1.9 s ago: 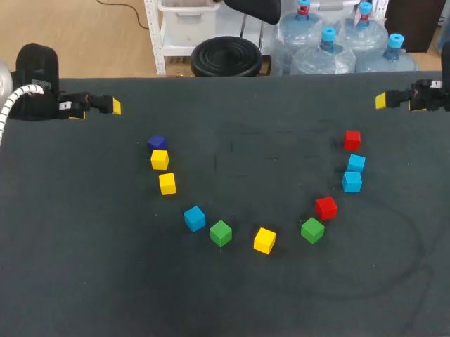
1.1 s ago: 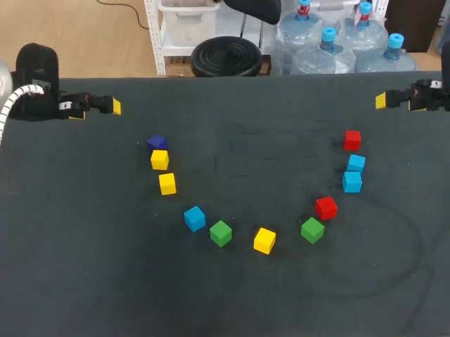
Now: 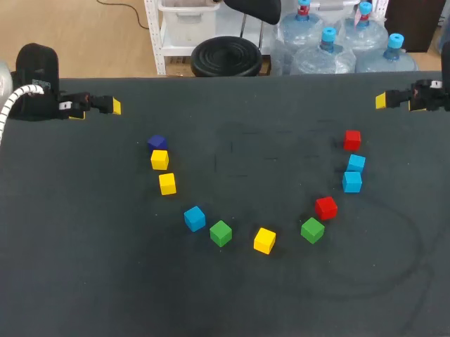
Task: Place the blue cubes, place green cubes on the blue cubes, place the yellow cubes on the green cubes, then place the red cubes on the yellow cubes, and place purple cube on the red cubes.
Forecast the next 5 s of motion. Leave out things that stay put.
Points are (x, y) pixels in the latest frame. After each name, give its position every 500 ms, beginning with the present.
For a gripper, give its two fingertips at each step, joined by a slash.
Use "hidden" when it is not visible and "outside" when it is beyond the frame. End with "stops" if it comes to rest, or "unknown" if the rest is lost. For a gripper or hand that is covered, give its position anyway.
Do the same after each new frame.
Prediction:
light blue cube: (356, 165) (356, 165) (356, 165) (356, 165) (356, 165) (356, 165) (360, 162) (359, 161) (339, 164) (308, 168) (287, 165)
robot's right gripper: (379, 105)/(410, 107) (379, 105)/(410, 107) (378, 108)/(409, 110) (369, 133)/(394, 117) (358, 155)/(376, 126) (350, 165)/(368, 137) (353, 165)/(361, 152) (352, 166)/(358, 157) (328, 167)/(330, 156) (301, 181)/(298, 169) (280, 174)/(277, 163)

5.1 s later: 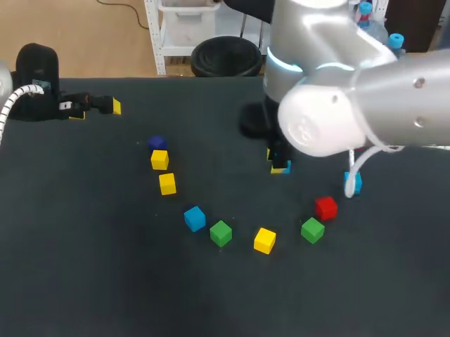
light blue cube: (283, 164) (275, 164) stops
light blue cube: (352, 182) (352, 182) (352, 182) (352, 182) (352, 182) (352, 182) (348, 179) (342, 176) (327, 166) (309, 163) (297, 167)
robot's right gripper: (277, 171)/(274, 160) (268, 171)/(266, 161) (265, 172)/(263, 162) (268, 171)/(265, 148) (315, 155)/(313, 127) (352, 189)/(352, 161) (355, 201)/(354, 172) (351, 185)/(351, 174) (334, 168)/(333, 157) (310, 168)/(310, 157) (301, 172)/(300, 162)

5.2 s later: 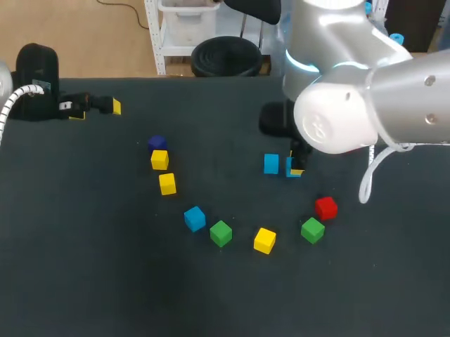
robot's right gripper: (297, 172)/(296, 162) (293, 172)/(293, 161) (292, 170)/(291, 160) (290, 168)/(290, 158) (292, 175)/(291, 153) (285, 176)/(279, 146) (281, 177)/(275, 147) (277, 168)/(275, 151) (274, 166)/(273, 153) (275, 169)/(273, 151) (267, 146)/(267, 116)

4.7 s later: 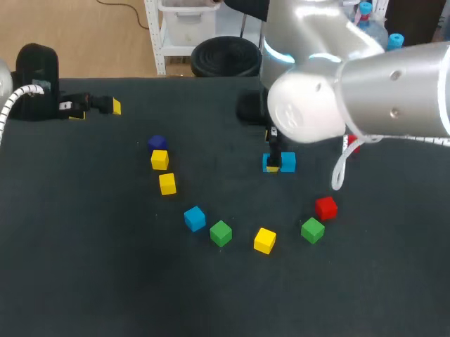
robot's left gripper: (83, 114)/(116, 110) (83, 114)/(116, 110) (83, 114)/(116, 110) (83, 114)/(116, 110) (83, 114)/(116, 110) (83, 114)/(116, 110) (93, 112)/(126, 120) (119, 138)/(149, 162) (149, 170)/(181, 186) (174, 181)/(200, 204) (182, 200)/(205, 223)
robot's right gripper: (272, 169)/(271, 142) (277, 129)/(282, 99) (308, 94)/(321, 65) (360, 95)/(378, 69) (385, 109)/(406, 84) (393, 112)/(414, 87) stops

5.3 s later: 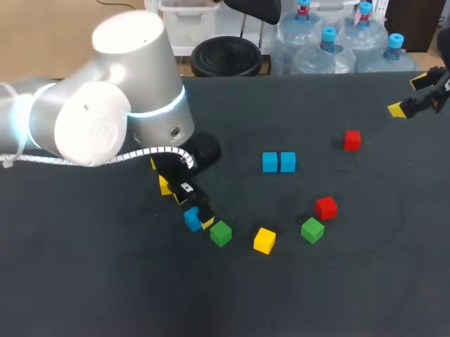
light blue cube: (195, 218) (192, 203) (190, 187) (202, 173) (223, 160) (236, 158) (247, 159) (251, 160) stops
robot's left gripper: (183, 202)/(206, 225) (186, 206)/(194, 215) (193, 190)/(196, 200) (202, 158)/(200, 169) (229, 155)/(227, 166) (242, 153)/(240, 163) (253, 155)/(252, 164) (258, 155)/(257, 164) (258, 156)/(256, 165) (258, 156)/(256, 168) (248, 148)/(246, 171)

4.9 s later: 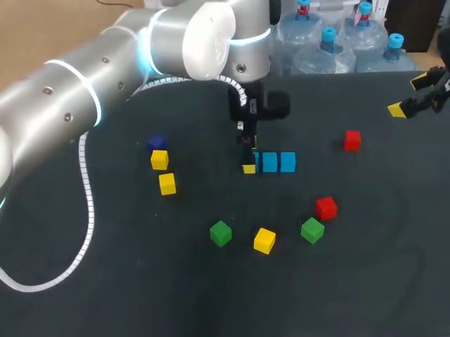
robot's left gripper: (253, 148)/(251, 170) (248, 152)/(247, 166) (249, 157)/(248, 165) (249, 157)/(248, 165) (250, 157)/(249, 165) (250, 157)/(249, 167) (243, 138)/(247, 161) (213, 105)/(223, 124) (173, 80)/(192, 97) (137, 64)/(162, 79) (125, 65)/(154, 78)

